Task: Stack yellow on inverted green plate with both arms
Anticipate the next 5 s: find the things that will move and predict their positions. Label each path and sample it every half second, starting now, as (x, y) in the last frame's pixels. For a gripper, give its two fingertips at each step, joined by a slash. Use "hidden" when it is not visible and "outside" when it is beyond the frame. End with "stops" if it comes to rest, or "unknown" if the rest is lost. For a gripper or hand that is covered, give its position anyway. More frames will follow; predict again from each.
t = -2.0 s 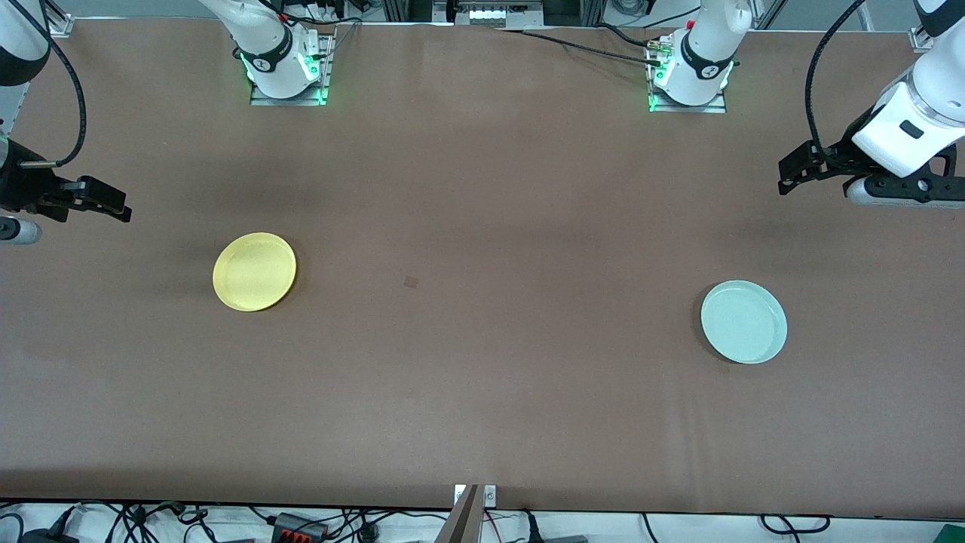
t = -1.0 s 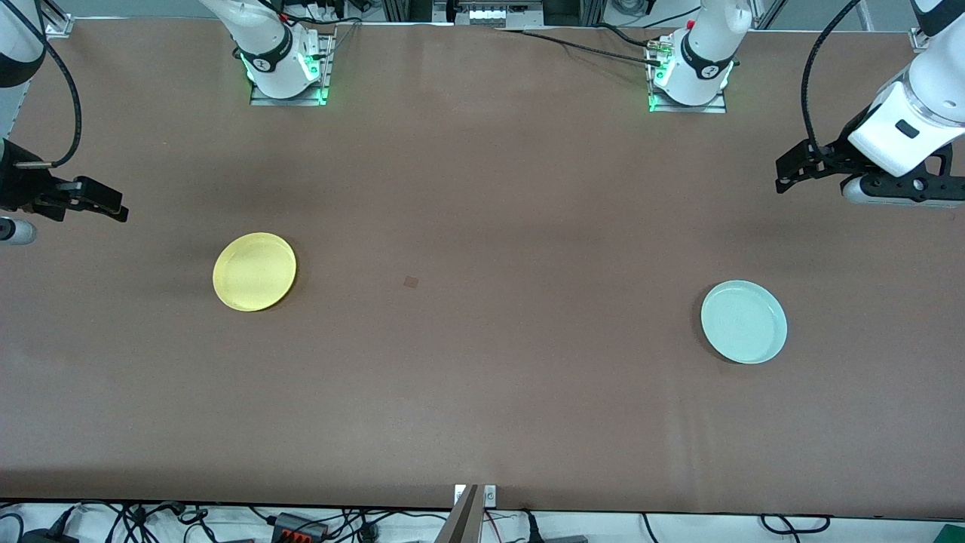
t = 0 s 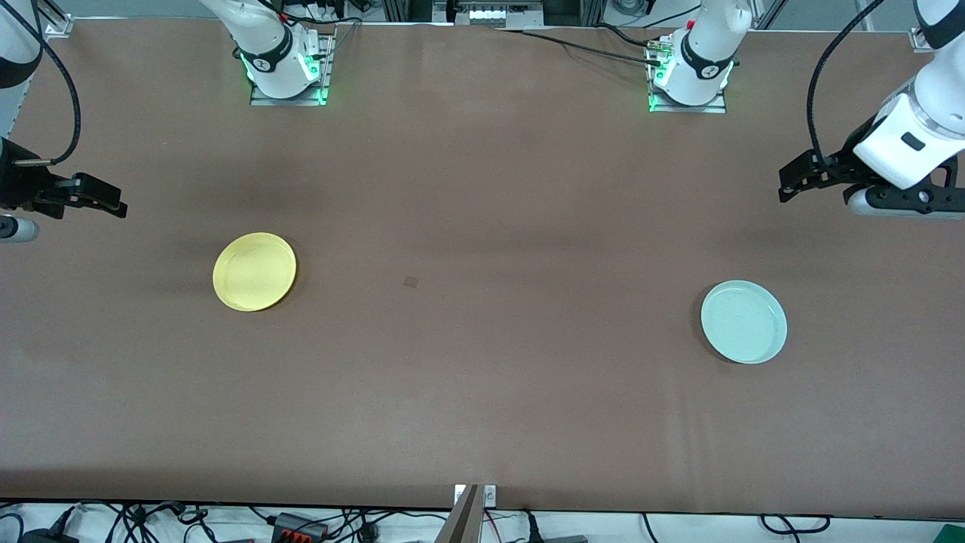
pale green plate: (743, 321) (743, 321) (743, 321) (743, 321) (743, 321) (743, 321) (742, 323) (738, 315) (732, 306) (720, 298) (671, 293)
robot's left gripper: (782, 198)/(842, 200) (778, 245)/(833, 245) (783, 301)/(832, 297) (776, 333)/(819, 333) (772, 329)/(808, 332) (770, 328)/(795, 332) (776, 330)/(778, 330) (787, 337)/(788, 337) (805, 317)/(807, 317) (762, 294)/(764, 294) (703, 278)/(705, 278)
robot's right gripper: (64, 213)/(122, 212) (65, 213)/(122, 212) (64, 212)/(122, 211) (64, 212)/(122, 211) (64, 212)/(122, 211) (64, 212)/(122, 211) (64, 212)/(122, 211) (66, 212)/(124, 211) (97, 227)/(150, 225) (145, 242)/(180, 242) (182, 255)/(207, 256)

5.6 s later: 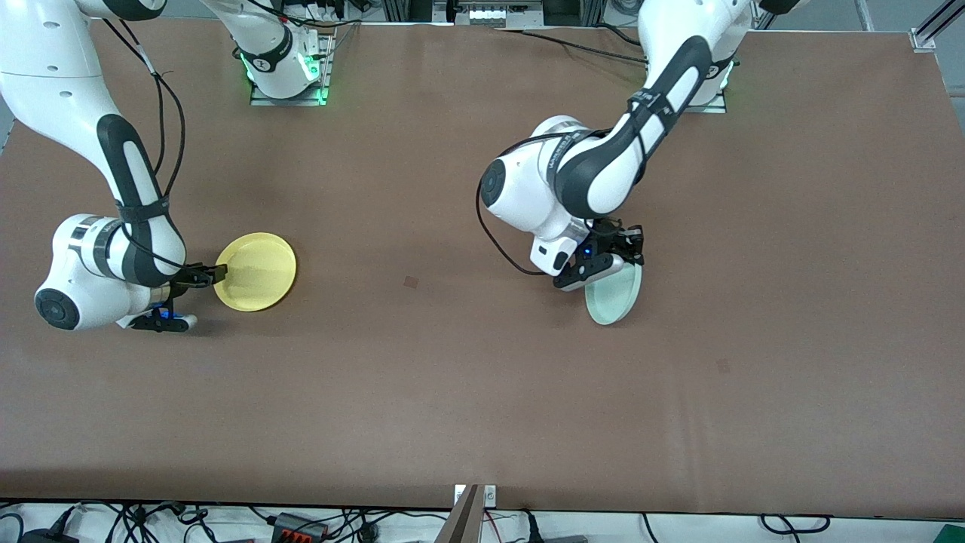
yellow plate: (255, 271) (253, 271) (251, 271) (233, 267) (218, 267) (229, 265) (252, 260) (294, 258) (384, 264) (472, 260) (505, 262)
pale green plate: (614, 287) (601, 279) (592, 273) (569, 276) (529, 282) (514, 286) stops
robot's left gripper: (641, 261)/(642, 261) (623, 249)/(624, 248) (612, 244)/(613, 243) (580, 259)/(595, 252) (487, 276)/(528, 268) (475, 285)/(516, 280) (493, 307)/(535, 299) (566, 304)/(612, 295) (658, 292)/(709, 287) (731, 272)/(788, 272) (740, 269)/(795, 273)
robot's right gripper: (200, 266)/(223, 267) (213, 268)/(220, 268) (215, 267)/(216, 268) (186, 259)/(187, 260) (173, 260)/(174, 260) (165, 259)/(166, 259) (174, 263)/(175, 263) (241, 259)/(242, 259) (341, 261)/(342, 260) (430, 251)/(431, 251) (463, 256)/(465, 256)

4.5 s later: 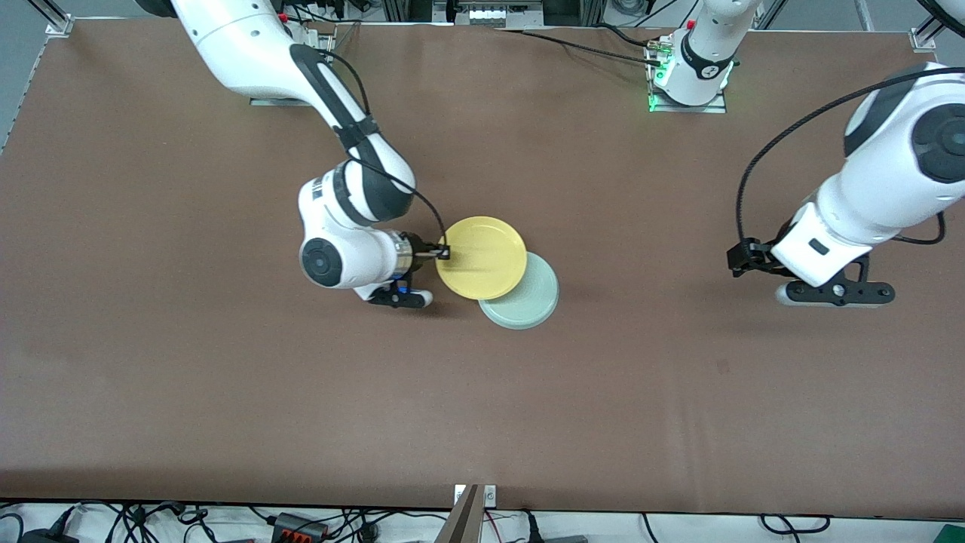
yellow plate: (481, 258) (506, 263) (516, 271) (517, 276) (518, 280) stops
robot's left gripper: (735, 271)/(792, 272) (740, 270)/(795, 273) (771, 260)/(826, 265) (785, 239)/(843, 245) (775, 220)/(832, 225) (777, 199)/(835, 207) (785, 189)/(845, 197) (785, 193)/(845, 202) stops
robot's right gripper: (436, 249)/(438, 249) (465, 258)/(466, 258) (476, 262)/(478, 262) (478, 264)/(479, 264) (480, 270)/(482, 270) (478, 270)/(482, 270) (464, 275)/(495, 278) (383, 259)/(429, 259) (254, 243)/(306, 247) (162, 256)/(220, 260) (49, 254)/(112, 254)

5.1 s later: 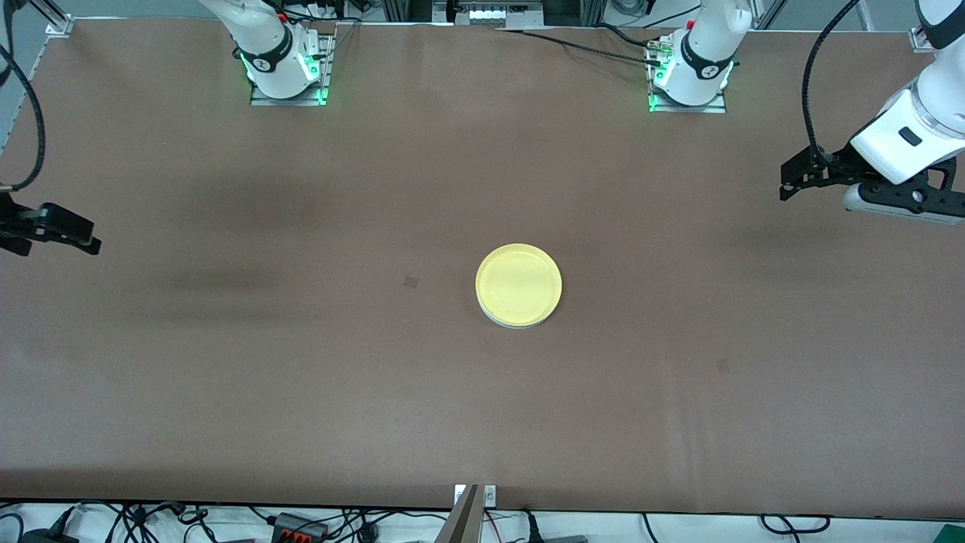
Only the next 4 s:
robot's right gripper: (32, 250)/(96, 249) (33, 238)/(96, 237) (51, 217)/(111, 218) (56, 205)/(115, 205) stops

